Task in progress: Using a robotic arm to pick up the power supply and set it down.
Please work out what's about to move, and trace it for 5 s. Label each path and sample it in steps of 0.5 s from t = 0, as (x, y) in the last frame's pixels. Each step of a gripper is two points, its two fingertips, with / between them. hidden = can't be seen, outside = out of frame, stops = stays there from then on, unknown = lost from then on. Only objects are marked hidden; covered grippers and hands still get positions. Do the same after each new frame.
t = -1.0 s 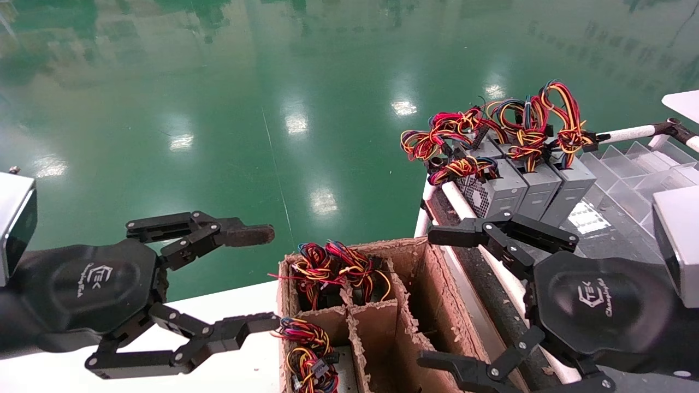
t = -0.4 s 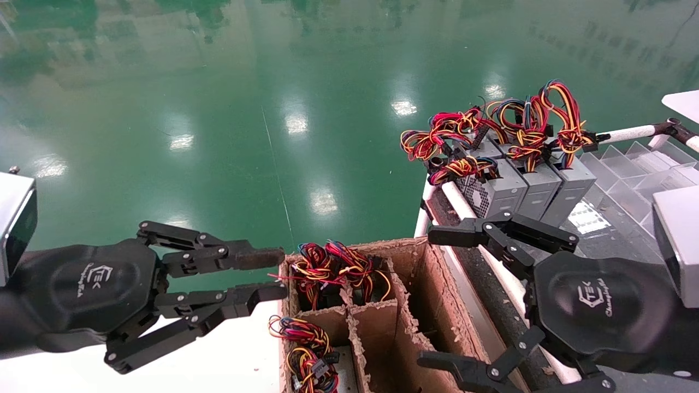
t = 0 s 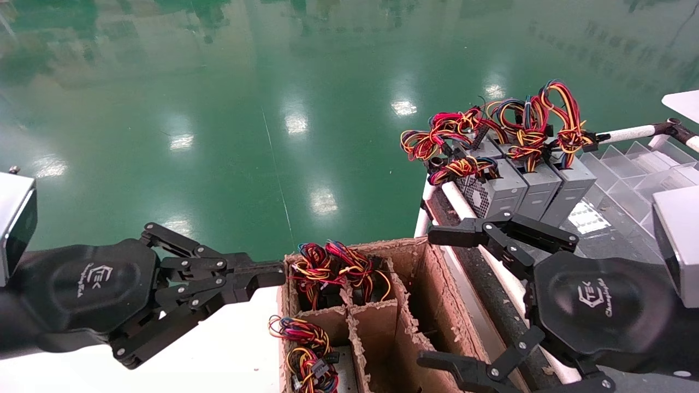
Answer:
grey power supply with bundled wires: (321, 380) (321, 380) (321, 380) (321, 380) (321, 380) (320, 378) (339, 357) (373, 323) (487, 233) (592, 218) (617, 254)
robot's left gripper: (286, 280)/(286, 266) (286, 278)/(286, 268) (284, 293)/(283, 254) (274, 321)/(274, 234) (264, 337)/(265, 224) stops
robot's right gripper: (422, 356)/(428, 258) (418, 351)/(426, 261) outside/(373, 345) outside/(338, 374) outside/(327, 384) outside (325, 376)/(327, 369) (380, 285)/(382, 279) (529, 154)/(531, 149) (660, 134)/(664, 130) (674, 200)/(677, 197)

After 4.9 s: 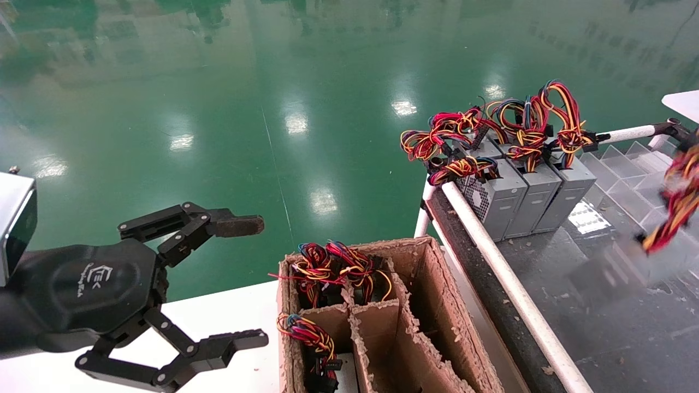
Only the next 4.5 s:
grey power supply with bundled wires: (627, 258) (577, 240) (549, 237) (531, 219) (526, 215) stops
robot's right gripper: (683, 189)/(686, 185) (619, 200)/(622, 196) (570, 181)/(573, 177) (550, 152)/(553, 149) (538, 145)/(542, 141) (538, 135)/(551, 123) (518, 139)/(545, 112) (482, 177)/(510, 136) (451, 229)/(473, 173) (432, 288)/(446, 214)

